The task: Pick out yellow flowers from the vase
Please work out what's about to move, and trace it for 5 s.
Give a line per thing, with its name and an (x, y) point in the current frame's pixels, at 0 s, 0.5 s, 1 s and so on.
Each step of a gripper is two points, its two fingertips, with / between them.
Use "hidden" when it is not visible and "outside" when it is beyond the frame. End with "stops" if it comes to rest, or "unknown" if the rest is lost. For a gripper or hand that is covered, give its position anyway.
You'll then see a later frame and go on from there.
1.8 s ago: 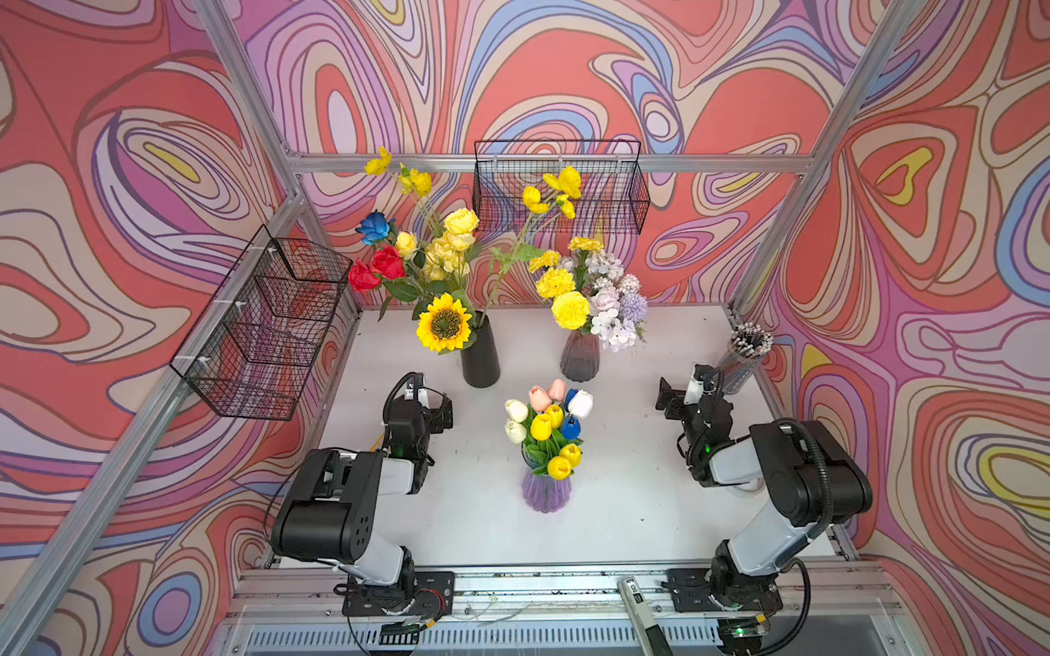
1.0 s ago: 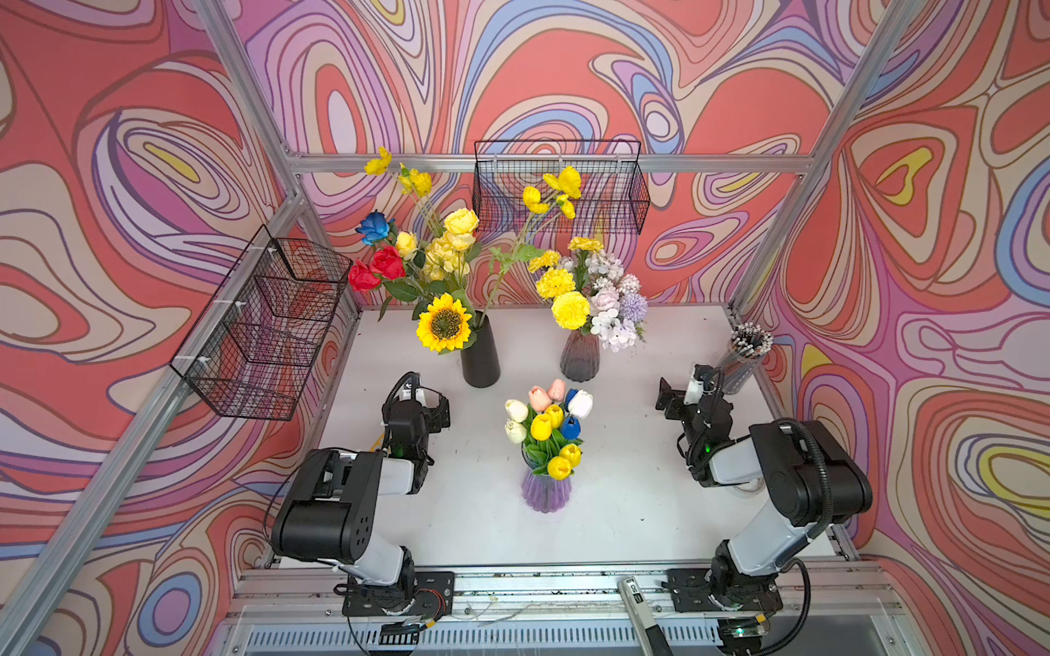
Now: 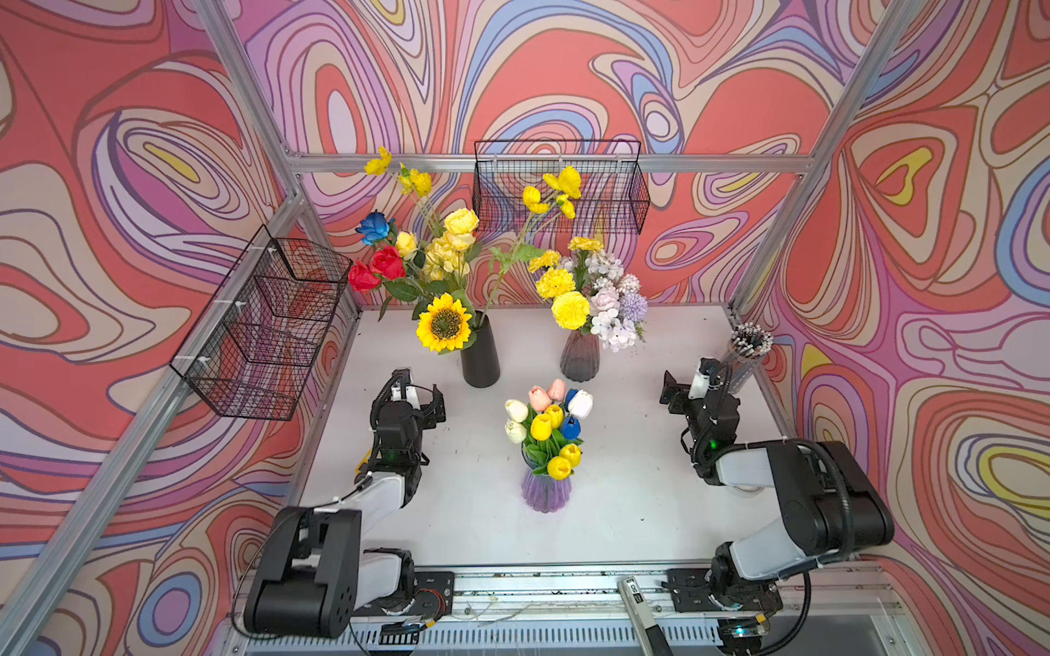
purple glass vase: (546, 481) (546, 481) (546, 481) (546, 481) (546, 481) (545, 481) (542, 481) (539, 469) (538, 455) (538, 448) (538, 442)
yellow tulip: (556, 471) (556, 471) (556, 471) (556, 471) (556, 471) (553, 471) (547, 469) (544, 453) (544, 441) (538, 433) (532, 425)
yellow tulip: (541, 440) (541, 440) (541, 440) (541, 440) (541, 440) (540, 439) (537, 435) (532, 422) (530, 412) (530, 403) (530, 395)
robot's left gripper: (392, 390)/(434, 387) (390, 383)/(432, 377) (432, 421)/(463, 434) (470, 439)/(491, 461) (501, 459)/(512, 485) (518, 462)/(527, 492) (528, 449)/(541, 478) (523, 442)/(537, 464) (523, 433)/(535, 451) (523, 426)/(537, 443) (517, 419)/(537, 440)
robot's right gripper: (666, 373)/(702, 376) (669, 352)/(702, 355) (654, 382)/(674, 378) (607, 418)/(622, 405) (583, 456)/(593, 433) (560, 483)/(567, 454) (546, 481)/(553, 454) (540, 465)/(550, 441) (539, 450)/(551, 429) (539, 437)/(552, 419) (536, 436)/(553, 415)

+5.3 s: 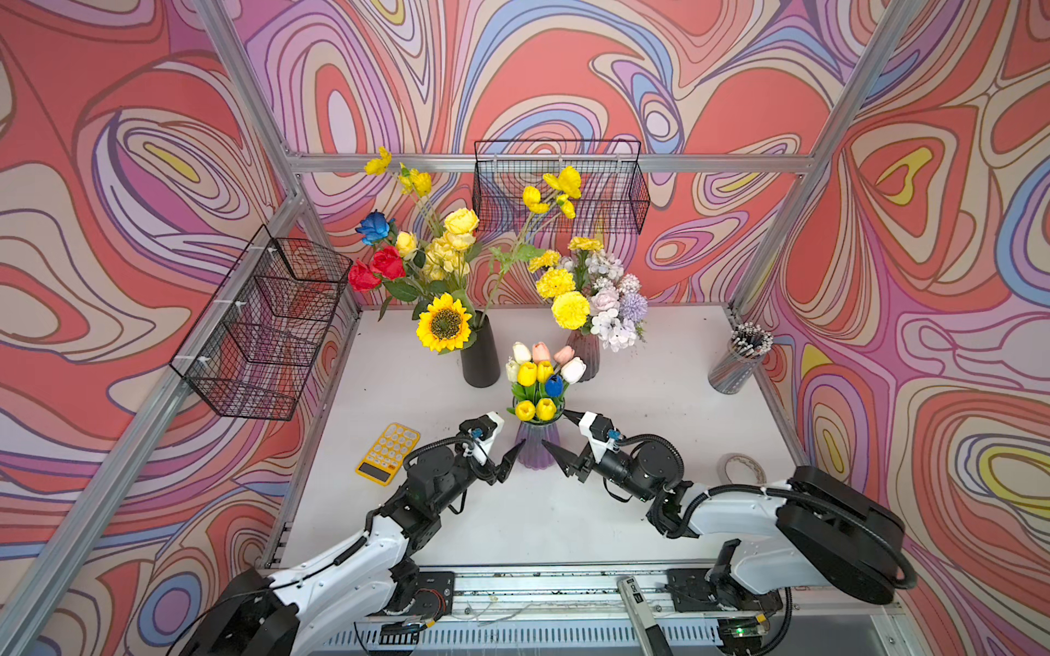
yellow tulip: (528, 420) (528, 420) (528, 420) (528, 420) (529, 419) (530, 418) (532, 417) (530, 415) (527, 410) (520, 397) (507, 387)
robot's left gripper: (497, 417)/(524, 441) (479, 429)/(510, 448) (491, 423)/(513, 439) (510, 424)/(519, 437) (520, 419)/(526, 427) (525, 410)/(531, 418) (530, 406)/(535, 411) (532, 409)/(533, 410) (527, 400)/(527, 401) (513, 381)/(514, 382) (501, 371)/(501, 372)
robot's right gripper: (542, 442)/(561, 414) (557, 446)/(567, 430) (544, 448)/(550, 435) (563, 451)/(572, 436) (574, 453)/(584, 441) (576, 451)/(586, 440) (574, 449)/(584, 439) (574, 448)/(583, 438) (567, 459)/(580, 440) (563, 466)/(574, 443) (558, 462)/(569, 438)

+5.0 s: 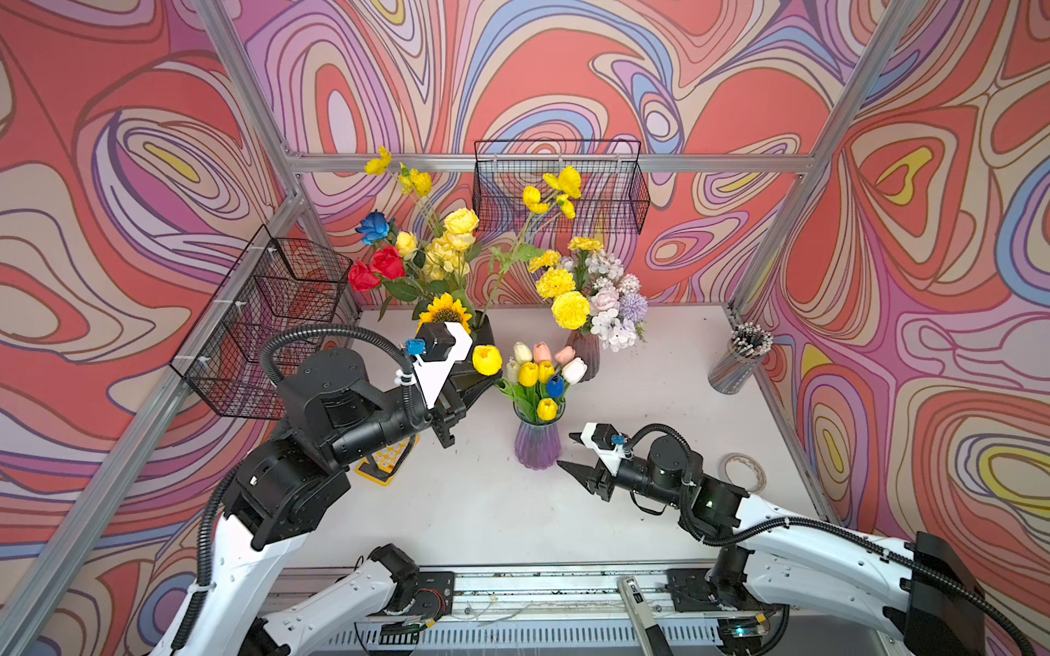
yellow tulip: (507, 387) (503, 381) (521, 404) (531, 411) (534, 411) (538, 410) (578, 367) (619, 324) (658, 298) (684, 297) (684, 312)
robot's left gripper: (501, 371)/(501, 372) (494, 363)/(495, 364) (519, 388)/(519, 389) (534, 404)/(535, 405) (537, 404)/(538, 405) (532, 399)/(537, 415) (515, 397)/(528, 426) (498, 393)/(515, 417) (487, 389)/(506, 406) (474, 396)/(494, 411) (473, 404)/(492, 417)
robot's right gripper: (558, 462)/(569, 438) (549, 455)/(558, 430) (537, 466)/(539, 440) (535, 471)/(536, 453) (537, 468)/(537, 464) (537, 461)/(537, 461) (557, 433)/(557, 433) (609, 374)/(609, 374) (652, 351)/(652, 351) (674, 348)/(674, 348) (672, 365)/(672, 365)

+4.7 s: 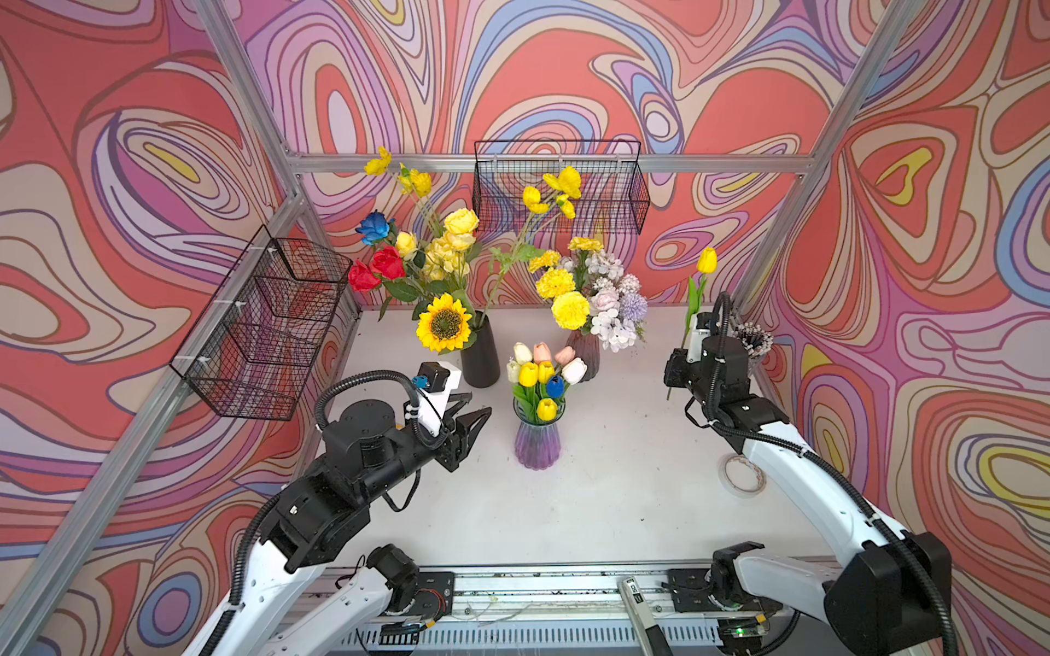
yellow tulip: (692, 300) (679, 320) (679, 326) (678, 333) (678, 339) (679, 345) (681, 351) stops
robot's left gripper: (472, 397)/(491, 410) (472, 406)/(491, 418) (467, 409)/(488, 423) (453, 417)/(476, 431) (453, 421)/(476, 435) (451, 422)/(474, 436) (449, 423)/(472, 437) (451, 424)/(474, 437) (458, 430)/(480, 444) (487, 424)/(501, 436) (513, 410)/(523, 419)
robot's right gripper: (675, 352)/(675, 352) (672, 365)/(672, 365) (670, 365)/(670, 365) (669, 372)/(669, 372) (683, 374)/(683, 374) (688, 378)/(688, 378) (688, 380)/(688, 380) (687, 379)/(690, 379) (686, 369)/(693, 368) (671, 351)/(686, 353) (665, 347)/(680, 348)

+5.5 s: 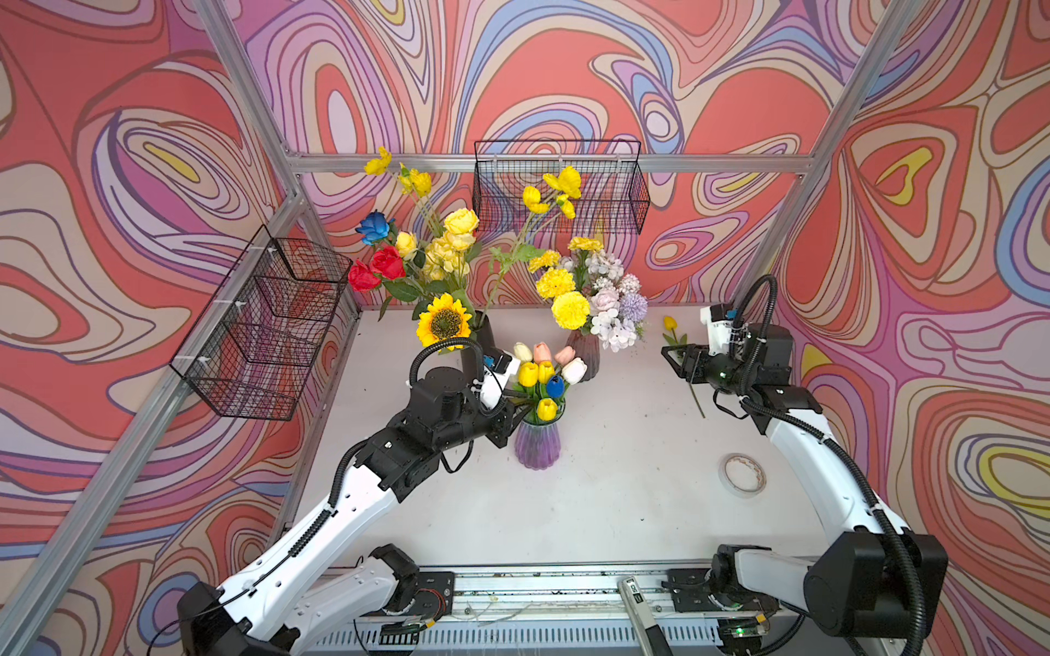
yellow tulip: (530, 390) (530, 390) (530, 390) (530, 390) (531, 390) (529, 390) (524, 386) (515, 383) (497, 378) (494, 375) (519, 380)
robot's left gripper: (526, 397)/(534, 403) (521, 392)/(529, 397) (524, 387)/(532, 392) (526, 384)/(531, 387) (529, 385)/(531, 386) (525, 382)/(526, 382) (517, 374)/(518, 375) (503, 365)/(503, 366) (486, 359)/(487, 360) (475, 360)/(476, 361) (523, 375)/(524, 376)
robot's right gripper: (663, 350)/(677, 350) (663, 348)/(677, 348) (664, 349)/(677, 349) (664, 351)/(677, 350) (665, 351)/(678, 350) (664, 351)/(676, 350) (662, 349)/(674, 348) (659, 348)/(670, 345) (658, 348)/(668, 345) (656, 346)/(664, 342) (614, 373)/(615, 363)

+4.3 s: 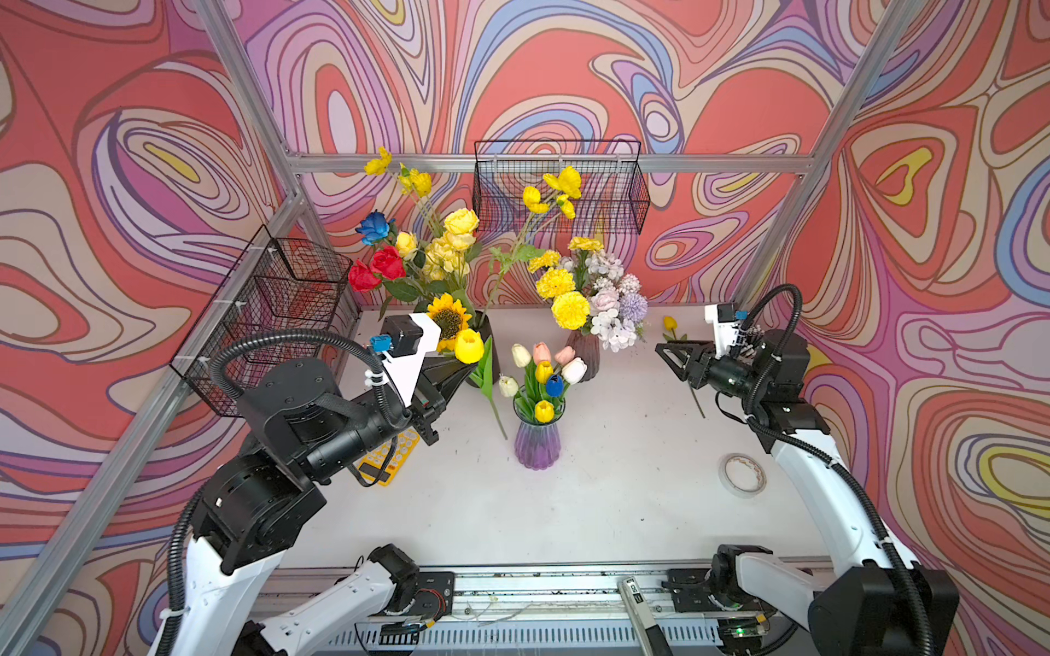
yellow tulip: (482, 372) (508, 378) (533, 383) (542, 385) (541, 384) (540, 384) (540, 383) (542, 368) (566, 339) (617, 317) (667, 294)
robot's left gripper: (476, 359)/(477, 360) (501, 373)/(502, 374) (532, 372)/(533, 372) (536, 361)/(536, 362) (532, 358)/(533, 359) (532, 361)/(533, 362) (535, 359)/(536, 359) (521, 348)/(537, 365) (501, 364)/(519, 382) (485, 383)/(506, 398) (480, 399)/(501, 413)
robot's right gripper: (658, 346)/(667, 344) (646, 350)/(652, 345) (590, 401)/(587, 388) (563, 426)/(560, 417) (553, 433)/(551, 426) (552, 430)/(551, 425) (552, 435)/(552, 435) (553, 425)/(553, 425) (563, 397)/(563, 397) (613, 348)/(613, 348) (669, 335)/(669, 335)

